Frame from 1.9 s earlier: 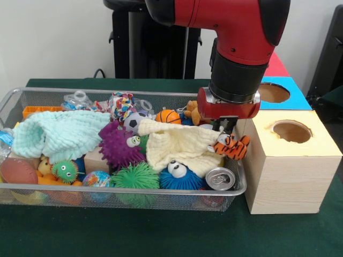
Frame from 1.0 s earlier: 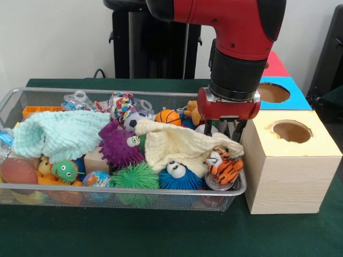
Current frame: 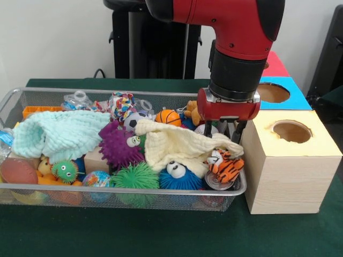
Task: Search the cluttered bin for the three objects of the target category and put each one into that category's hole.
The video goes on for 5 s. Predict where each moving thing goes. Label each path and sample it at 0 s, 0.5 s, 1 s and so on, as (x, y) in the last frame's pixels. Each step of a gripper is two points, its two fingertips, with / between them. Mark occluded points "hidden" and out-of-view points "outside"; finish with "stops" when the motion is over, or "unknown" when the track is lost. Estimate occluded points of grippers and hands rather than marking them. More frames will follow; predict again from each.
cream cloth: (182, 146) (179, 144) (177, 144) (177, 144) (177, 144) (177, 145) (177, 145) (177, 143) (178, 140) stops
striped plush tiger: (225, 167) (217, 168) (213, 169) stops
gripper: (227, 149)/(207, 150) (200, 152)/(179, 152) (167, 152)/(153, 152) (164, 152)/(164, 152) (165, 152)/(165, 152) (165, 153)/(165, 153) (165, 153)/(165, 153) (168, 144)/(168, 144) (177, 125)/(177, 125) (179, 124)/(179, 124) (195, 124)/(195, 124)

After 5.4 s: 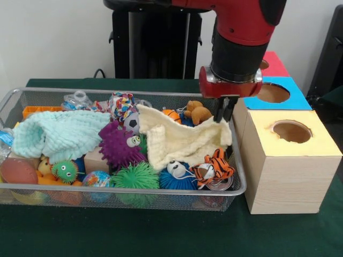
cream cloth: (183, 139) (191, 141) (196, 140) (216, 122) (253, 89) (263, 76) (267, 104) (265, 125) (263, 132) (264, 132) (266, 127)
gripper: (218, 123)/(218, 123) (235, 122)/(235, 122) (240, 120)/(240, 120) (261, 94)/(261, 94) (283, 27)/(283, 27) (292, 20)/(292, 20) (309, 78)/(309, 78) (315, 117)/(315, 117) (313, 143)/(313, 143) (315, 138)/(315, 138) (315, 116)/(315, 116)

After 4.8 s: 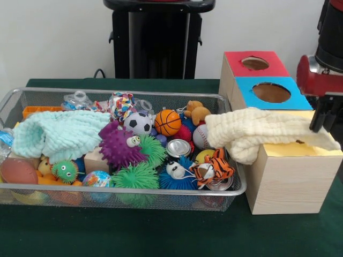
cream cloth: (265, 131) (263, 122) (246, 116) (206, 134) (178, 150) (172, 157) (173, 156) (175, 153) (176, 152) (177, 148) (182, 143)
striped plush tiger: (213, 169) (213, 169) (212, 169) (207, 171) (200, 171) (196, 171) (195, 171) (197, 169) stops
gripper: (316, 129)/(316, 129) (309, 89)/(309, 89) (256, 65)/(256, 65) (172, 93)/(172, 93) (138, 127)/(138, 127) (154, 139)/(154, 139) (165, 140)/(165, 140) (171, 139)/(171, 139) (172, 135)/(172, 135) (176, 125)/(176, 125) (192, 113)/(192, 113)

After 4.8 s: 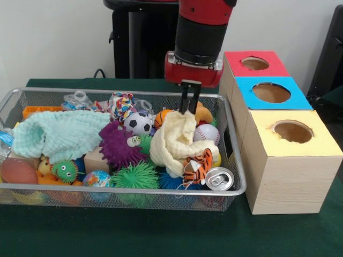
cream cloth: (178, 143) (190, 142) (184, 146) (178, 150) (175, 151) (176, 149) stops
gripper: (181, 116)/(181, 116) (209, 118)/(209, 118) (210, 122)/(210, 122) (174, 132)/(174, 132) (171, 130)/(171, 130) (176, 123)/(176, 123) (188, 123)/(166, 120) (188, 124)/(166, 121) (183, 115)/(161, 112) (172, 92)/(149, 89) (175, 81)/(153, 78)

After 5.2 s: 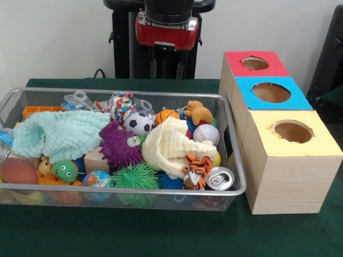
gripper: (174, 80)/(152, 77) (160, 81)/(139, 78) (145, 78)/(124, 76) (147, 65)/(127, 63) (159, 56)/(139, 54) (166, 59)/(147, 58) (173, 65)/(154, 64) (172, 78)/(152, 77) (175, 87)/(154, 86) (178, 95)/(157, 94) (175, 103)/(154, 102)

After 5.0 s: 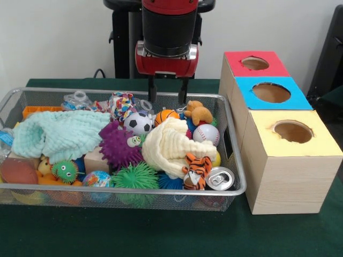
gripper: (175, 104)/(153, 103) (177, 106)/(156, 105) (191, 106)/(170, 105) (178, 104)/(157, 103) (140, 103)/(119, 100) (114, 100)/(93, 97) (114, 97)/(93, 94) (122, 100)/(101, 98) (138, 108)/(118, 107) (144, 112)/(125, 111) (153, 113)/(133, 112)

